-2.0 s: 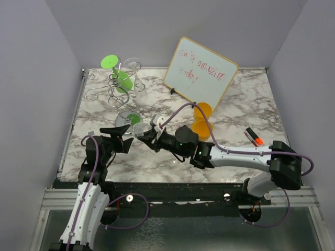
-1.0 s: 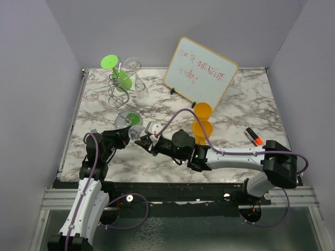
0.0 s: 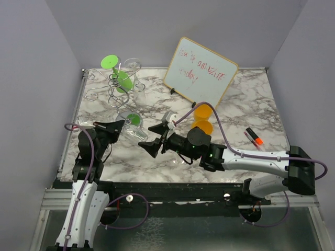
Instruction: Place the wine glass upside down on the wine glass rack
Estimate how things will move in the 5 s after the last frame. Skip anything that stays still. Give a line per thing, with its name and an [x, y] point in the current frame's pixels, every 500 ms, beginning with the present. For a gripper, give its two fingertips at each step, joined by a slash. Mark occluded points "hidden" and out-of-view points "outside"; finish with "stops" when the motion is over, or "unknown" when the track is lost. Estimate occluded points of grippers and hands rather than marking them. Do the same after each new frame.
clear wine glass: [131, 132] [124, 136] [122, 135] [126, 129] [128, 124] [127, 123] [124, 124] [116, 124] [109, 118] [104, 114] [103, 113]
robot's left gripper: [124, 121]/[124, 121] [120, 122]/[120, 122] [122, 120]/[122, 120] [132, 119]/[132, 119] [134, 115]/[134, 115] [131, 114]/[132, 116] [129, 117]/[129, 117] [113, 119]/[113, 119] [105, 106]/[105, 106] [107, 107]/[107, 107] [105, 104]/[105, 104]
robot's right gripper: [139, 142]/[148, 128] [129, 130]/[139, 119] [129, 122]/[136, 118] [128, 115]/[132, 115] [133, 109]/[133, 109] [133, 109]/[133, 109] [131, 106]/[134, 114] [142, 98]/[147, 108] [152, 90]/[156, 98] [153, 88]/[155, 97] [155, 93]/[157, 101]

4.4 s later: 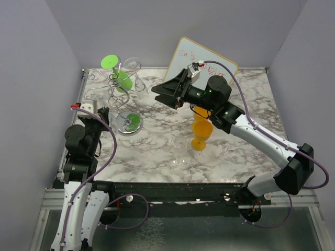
clear wine glass: [105, 114] [104, 113] [102, 113] [102, 112] [96, 109] stops
robot's left gripper: [107, 107]/[107, 107] [107, 105]/[107, 105] [102, 101]/[102, 101] [101, 100]/[101, 100] [95, 101]/[95, 101] [96, 104]/[96, 104] [102, 106]/[102, 106] [98, 108]/[107, 107] [93, 122]/[110, 116] [87, 132]/[103, 124] [91, 117]/[110, 113]
robot's right gripper: [153, 89]/[155, 97] [154, 92]/[156, 100] [156, 91]/[157, 99] [159, 89]/[159, 97] [160, 89]/[160, 96] [160, 89]/[160, 96] [160, 90]/[160, 97] [160, 90]/[160, 98] [160, 94]/[163, 101] [168, 101]/[179, 103] [186, 106]/[203, 104]

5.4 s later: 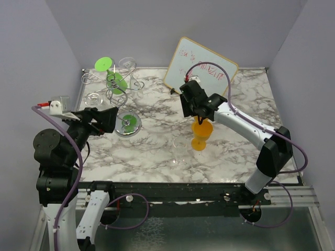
orange wine glass: [202, 116] [201, 115] [200, 101] [201, 84] [198, 77] [190, 75] [182, 73] [183, 75] [183, 77] [179, 84] [177, 97]
robot's left gripper: [98, 107]/[117, 107] [107, 105]/[125, 106] [109, 98]/[125, 98] [116, 85]/[128, 80] [128, 77]/[135, 69] [158, 77]/[161, 67] [169, 76]/[172, 64] [173, 68]/[173, 68] [173, 68]/[173, 68] [178, 70]/[178, 70] [181, 88]/[181, 88]
robot's right gripper: [188, 111]/[199, 108] [193, 111]/[194, 111] [195, 100]/[195, 100] [203, 78]/[203, 78] [205, 72]/[205, 72] [202, 65]/[202, 65] [198, 78]/[199, 78] [204, 85]/[204, 85] [209, 88]/[215, 88] [212, 80]/[221, 79] [191, 88]/[195, 87]

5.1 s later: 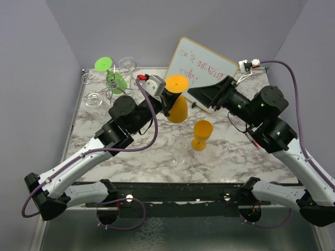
orange wine glass: [177, 99] [177, 105] [176, 105] [181, 101] [183, 99] [181, 99] [178, 92] [167, 52] [122, 45] [72, 51] [69, 60]
robot's left gripper: [181, 90]/[181, 90] [182, 97]/[182, 97] [181, 101]/[181, 101] [170, 98]/[181, 107] [176, 100]/[179, 98] [176, 93]/[178, 92] [180, 84]/[180, 84] [170, 48]/[170, 48] [114, 13]/[114, 13] [62, 38]/[62, 38] [60, 51]/[60, 51]
robot's right gripper: [190, 89]/[193, 89] [186, 91]/[188, 93] [184, 94]/[184, 94] [191, 90]/[191, 90] [192, 92]/[192, 92] [189, 94]/[189, 94] [189, 93]/[193, 96] [209, 94]/[215, 94] [204, 97]/[212, 98] [206, 97]/[214, 99] [205, 101]/[214, 102]

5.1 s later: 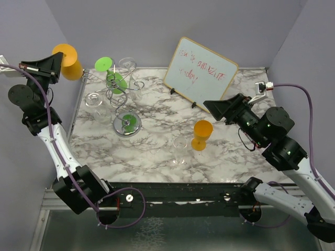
orange wine glass: [69, 62] [69, 73] [75, 87] [86, 91] [93, 86] [91, 83] [88, 86] [87, 89] [89, 94] [94, 91] [91, 91]
robot's left gripper: [59, 51]/[59, 51] [62, 67]/[62, 67] [67, 74]/[67, 74] [79, 75]/[79, 75] [86, 72]/[86, 72] [83, 67]/[83, 67] [82, 72]/[82, 72] [82, 75]/[82, 75] [84, 79]/[84, 78] [83, 86]/[84, 80] [77, 97]/[81, 85]

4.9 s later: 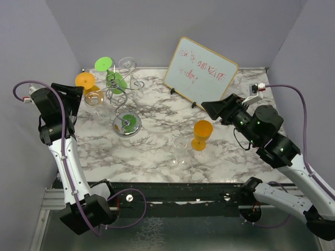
orange wine glass: [202, 134] [202, 134] [201, 133] [199, 130] [210, 111] [216, 98] [211, 93] [211, 92] [210, 88] [208, 89] [203, 99]
robot's left gripper: [79, 98]/[82, 87] [77, 81]/[88, 71] [108, 74]/[119, 74] [132, 80]/[140, 81] [139, 79]/[143, 74] [167, 91]/[172, 83] [190, 98]/[200, 91] [199, 82]/[204, 78] [201, 74]/[201, 74] [205, 74]/[205, 74] [207, 89]/[207, 89]
robot's right gripper: [204, 102]/[213, 105] [194, 119]/[206, 120] [189, 130]/[198, 129] [195, 124]/[195, 124] [213, 108]/[213, 108] [225, 100]/[225, 100] [222, 95]/[222, 95] [221, 95]/[221, 95] [221, 95]/[221, 95] [218, 99]/[221, 101] [227, 102]/[232, 103]

